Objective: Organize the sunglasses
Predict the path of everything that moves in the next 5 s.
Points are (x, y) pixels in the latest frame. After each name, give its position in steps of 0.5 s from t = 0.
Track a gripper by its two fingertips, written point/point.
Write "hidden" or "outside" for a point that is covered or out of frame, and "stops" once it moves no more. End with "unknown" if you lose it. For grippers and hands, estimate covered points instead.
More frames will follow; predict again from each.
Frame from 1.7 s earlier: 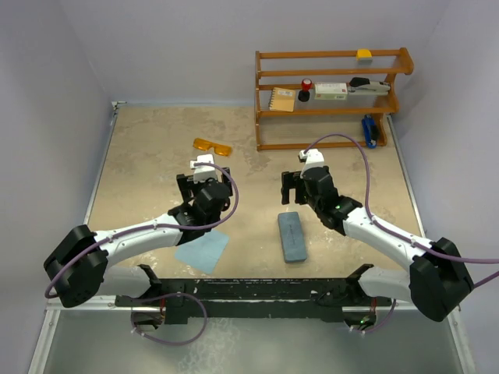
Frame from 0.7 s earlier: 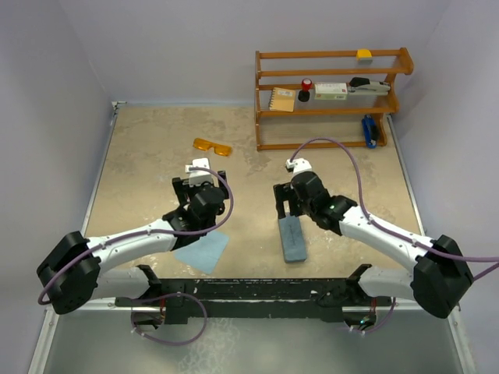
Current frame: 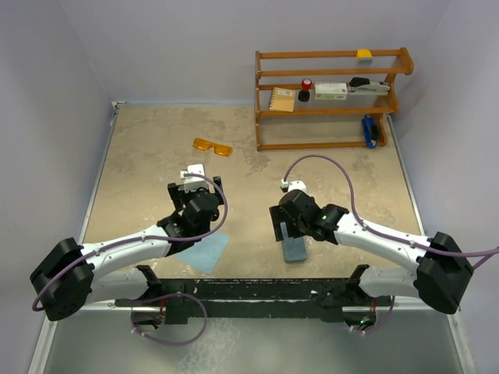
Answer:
blue-grey glasses case with green lining: (292, 237) (292, 237) (292, 237) (290, 237) (287, 237) (281, 231) (269, 217) (254, 206) (259, 192) (265, 177) (268, 172)
robot's left gripper: (184, 187)/(214, 183) (184, 187)/(214, 183) (185, 187)/(214, 183) (185, 188)/(214, 184) (185, 188)/(214, 185) (180, 189)/(208, 182) (195, 180)/(223, 176) (215, 172)/(237, 177) (216, 172)/(234, 185) (224, 169)/(241, 183) (234, 169)/(244, 189)
robot's right gripper: (277, 232)/(300, 226) (279, 241)/(303, 235) (278, 245)/(301, 239) (278, 247)/(299, 241) (278, 247)/(296, 241) (273, 240)/(290, 233) (257, 222)/(272, 212) (248, 219)/(259, 203) (255, 199)/(265, 184) (259, 188)/(270, 175) (262, 185)/(272, 172)

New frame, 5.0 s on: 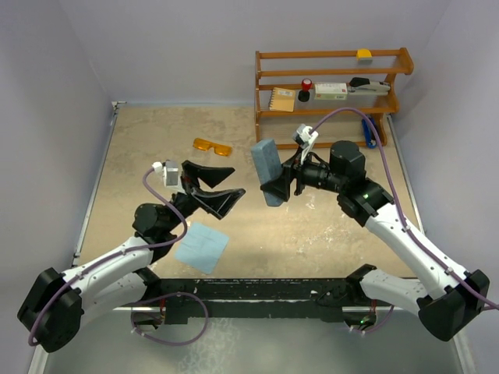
blue-grey glasses case with green lining: (267, 172) (263, 174) (261, 177) (254, 185) (245, 193) (242, 194) (240, 194) (239, 194) (238, 195) (237, 194) (235, 191)
robot's left gripper: (233, 169)/(243, 189) (233, 169)/(235, 192) (234, 171)/(235, 194) (239, 171)/(240, 194) (243, 173)/(243, 194) (244, 176)/(243, 194) (243, 174)/(241, 195) (245, 173)/(242, 193) (245, 178)/(242, 193) (242, 177)/(239, 194) (240, 177)/(236, 194)
robot's right gripper: (262, 184)/(272, 171) (257, 186)/(266, 174) (256, 188)/(263, 176) (246, 206)/(250, 192) (240, 209)/(244, 194) (238, 209)/(241, 195) (236, 210)/(239, 195) (235, 210)/(238, 196) (236, 210)/(239, 195) (237, 206)/(239, 191) (240, 199)/(239, 188)

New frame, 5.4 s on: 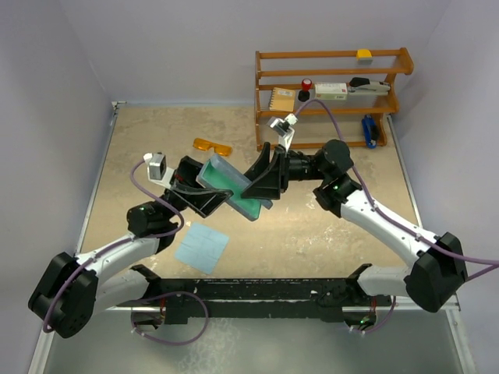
blue-grey glasses case with green lining: (233, 187) (236, 184) (236, 182) (232, 180) (227, 179) (227, 174) (233, 193) (238, 202) (241, 196) (243, 193) (244, 191)
robot's left gripper: (237, 174)/(234, 193) (237, 180)/(235, 200) (236, 179)/(234, 200) (232, 179)/(231, 200) (227, 178)/(227, 200) (225, 175)/(227, 195) (233, 192)/(233, 215) (235, 195)/(235, 218) (237, 188)/(240, 208) (239, 187)/(242, 207) (240, 185)/(243, 204)
robot's right gripper: (241, 193)/(236, 185) (248, 179)/(239, 176) (248, 172)/(237, 174) (245, 167)/(234, 170) (240, 164)/(228, 168) (237, 158)/(226, 164) (257, 116)/(246, 125) (272, 119)/(263, 126) (291, 156)/(290, 156) (290, 184)/(290, 185) (276, 203)/(275, 204)

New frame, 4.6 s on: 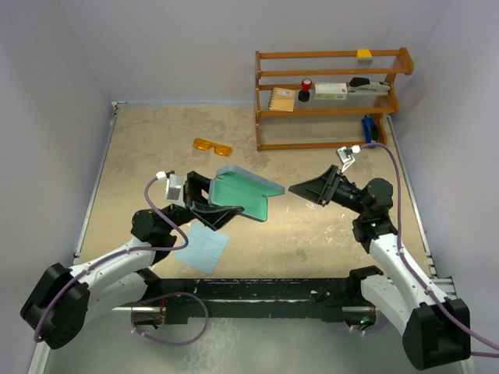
blue-grey glasses case with green lining: (243, 193) (244, 190) (246, 188) (246, 188) (245, 188) (243, 188) (243, 183) (244, 179) (248, 179) (253, 182) (256, 182)
robot's left gripper: (239, 187)/(242, 206) (240, 184)/(243, 203) (242, 182)/(244, 201) (241, 182)/(244, 201) (241, 181)/(243, 201) (237, 180)/(241, 199) (235, 177)/(241, 194) (226, 169)/(236, 186) (222, 169)/(233, 186) (217, 167)/(229, 183) (211, 166)/(225, 178)
robot's right gripper: (290, 188)/(290, 189) (272, 206)/(271, 207) (265, 205)/(263, 206) (259, 204)/(257, 204) (256, 203)/(255, 203) (256, 201)/(255, 201) (256, 197)/(256, 198) (257, 196)/(257, 197) (263, 194)/(262, 194) (267, 195)/(267, 196) (271, 197)/(271, 198)

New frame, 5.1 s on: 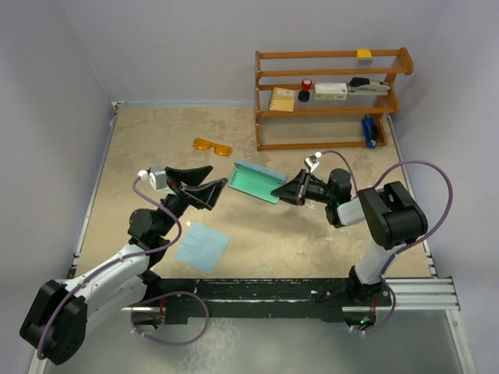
robot's right gripper: (271, 193)/(272, 194) (272, 194)/(273, 195) (274, 192)/(274, 193) (275, 193)/(279, 197) (278, 187)/(284, 191) (281, 183)/(281, 183) (261, 176)/(261, 176) (256, 184)/(256, 184) (257, 194)/(257, 194) (259, 197)/(259, 197) (264, 211)/(264, 211)

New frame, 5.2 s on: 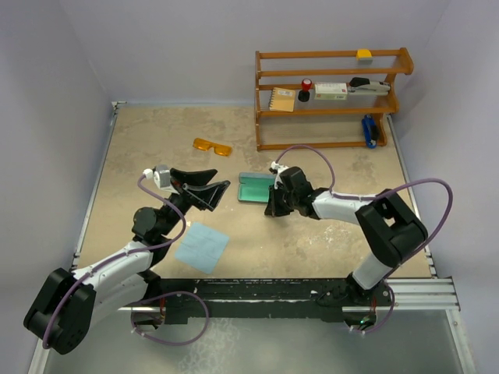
light blue cleaning cloth: (202, 248) (202, 248) (202, 248) (202, 248) (202, 248) (202, 248) (203, 248) (210, 246) (232, 237) (237, 234) (241, 230)
robot's left gripper: (216, 170)/(228, 181) (218, 171)/(229, 181) (218, 172)/(230, 182) (218, 174)/(230, 181) (194, 176)/(207, 175) (185, 189)/(197, 186) (184, 191)/(197, 188) (185, 192)/(198, 188) (189, 192)/(202, 189) (192, 194)/(206, 192) (194, 196)/(208, 193)
robot's right gripper: (265, 212)/(265, 212) (264, 205)/(264, 205) (268, 202)/(268, 202) (261, 206)/(261, 206) (241, 238)/(242, 237) (226, 241)/(229, 239) (222, 241)/(222, 240) (230, 240)/(230, 240) (254, 230)/(254, 230) (255, 221)/(255, 221) (257, 215)/(257, 215)

